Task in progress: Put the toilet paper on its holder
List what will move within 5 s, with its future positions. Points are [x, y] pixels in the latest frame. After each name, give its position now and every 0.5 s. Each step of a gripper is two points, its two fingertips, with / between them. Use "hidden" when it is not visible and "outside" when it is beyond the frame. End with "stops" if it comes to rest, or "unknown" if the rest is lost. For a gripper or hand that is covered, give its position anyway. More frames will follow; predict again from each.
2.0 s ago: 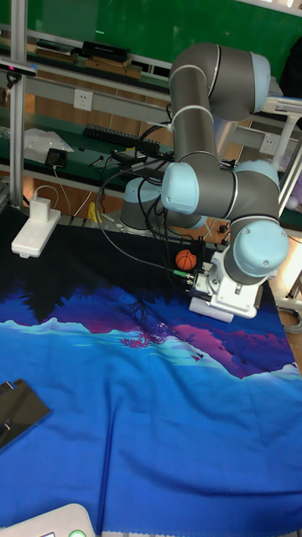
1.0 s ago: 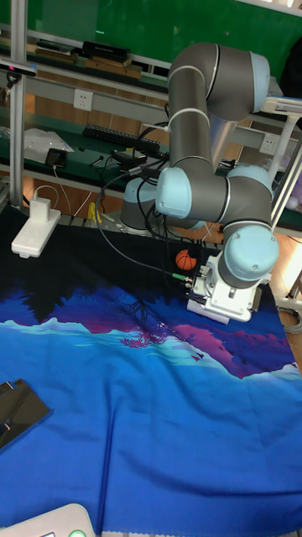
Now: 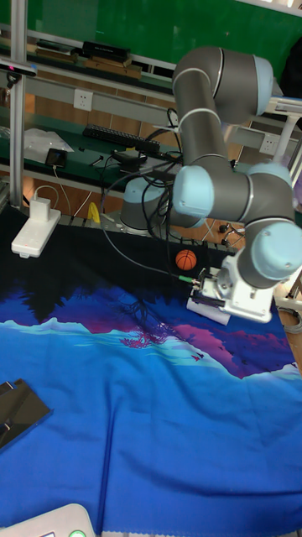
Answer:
black two-finger gripper: [194, 288]/[233, 301] [196, 290]/[236, 303] [193, 289]/[232, 303] [193, 287]/[231, 302] [194, 286]/[232, 301] [196, 286]/[234, 301] [197, 286]/[235, 301] [199, 287]/[236, 302] [198, 290]/[237, 304] [195, 302]/[236, 310] [189, 304]/[230, 310]

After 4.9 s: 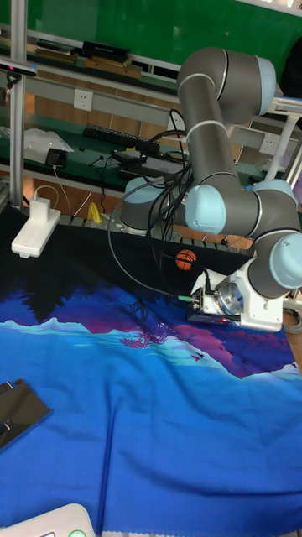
black two-finger gripper: [189, 304]/[230, 310] [190, 303]/[231, 309] [191, 302]/[232, 308] [193, 303]/[234, 309] [198, 303]/[241, 310] [198, 302]/[242, 310] [197, 301]/[244, 311] [200, 302]/[247, 313] [201, 302]/[248, 314] [196, 300]/[240, 312] [196, 305]/[238, 314]

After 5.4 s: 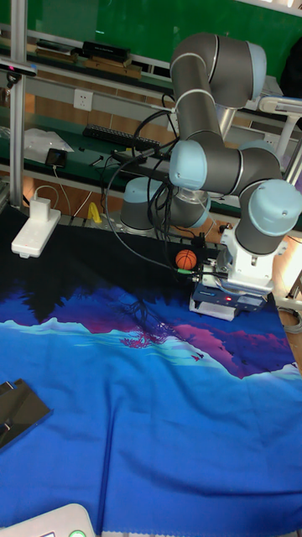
black two-finger gripper: [196, 309]/[237, 316] [195, 315]/[237, 322] [191, 320]/[239, 326] [192, 315]/[241, 322] [192, 306]/[239, 315] [192, 303]/[238, 313] [191, 301]/[237, 311] [191, 298]/[237, 309] [192, 295]/[238, 306] [192, 292]/[238, 303] [192, 290]/[238, 302]

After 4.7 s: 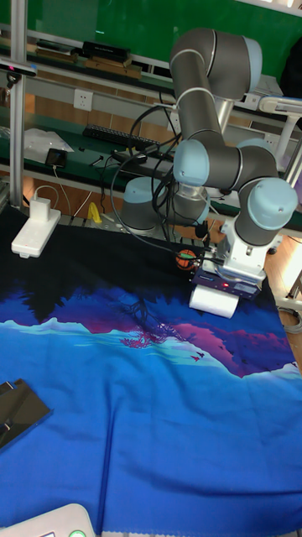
white toilet paper roll: [217, 292] [216, 292] [216, 293] [216, 293] [216, 292] [216, 293] [216, 295] [215, 298] [215, 301] [216, 303] [218, 306]
black two-finger gripper: [192, 291]/[238, 302] [192, 290]/[237, 302] [191, 291]/[237, 303] [191, 292]/[237, 303] [191, 290]/[237, 301] [192, 288]/[238, 300] [194, 286]/[240, 295] [195, 287]/[241, 294] [194, 295]/[241, 301] [193, 302]/[242, 305] [195, 306]/[244, 311]

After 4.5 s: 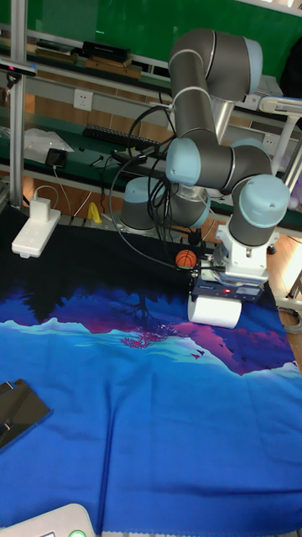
white toilet paper roll: [216, 303] [218, 306] [221, 308] [221, 308] [220, 307] [220, 309] [222, 303] [216, 301] [209, 299] [200, 299] [189, 301]
black two-finger gripper: [193, 302]/[242, 305] [195, 306]/[244, 311] [197, 310]/[246, 317] [197, 307]/[246, 315] [196, 306]/[245, 314] [194, 311]/[244, 321] [196, 305]/[245, 316] [193, 305]/[241, 309] [188, 306]/[236, 302] [182, 309]/[228, 297] [173, 312]/[216, 297]

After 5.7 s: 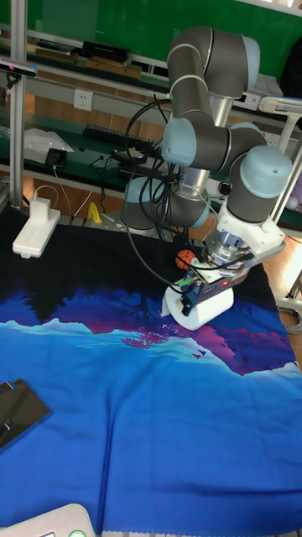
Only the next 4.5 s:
white toilet paper roll: [200, 302] [202, 300] [190, 302] [169, 308] [162, 313] [164, 314] [160, 314] [122, 326] [113, 329] [118, 327]
black two-finger gripper: [185, 314]/[224, 294] [190, 315]/[225, 291] [178, 317]/[214, 293] [155, 321]/[194, 299] [148, 327]/[186, 303] [150, 328]/[188, 304] [144, 327]/[186, 306] [104, 341]/[148, 316] [93, 345]/[138, 318] [98, 343]/[143, 317]

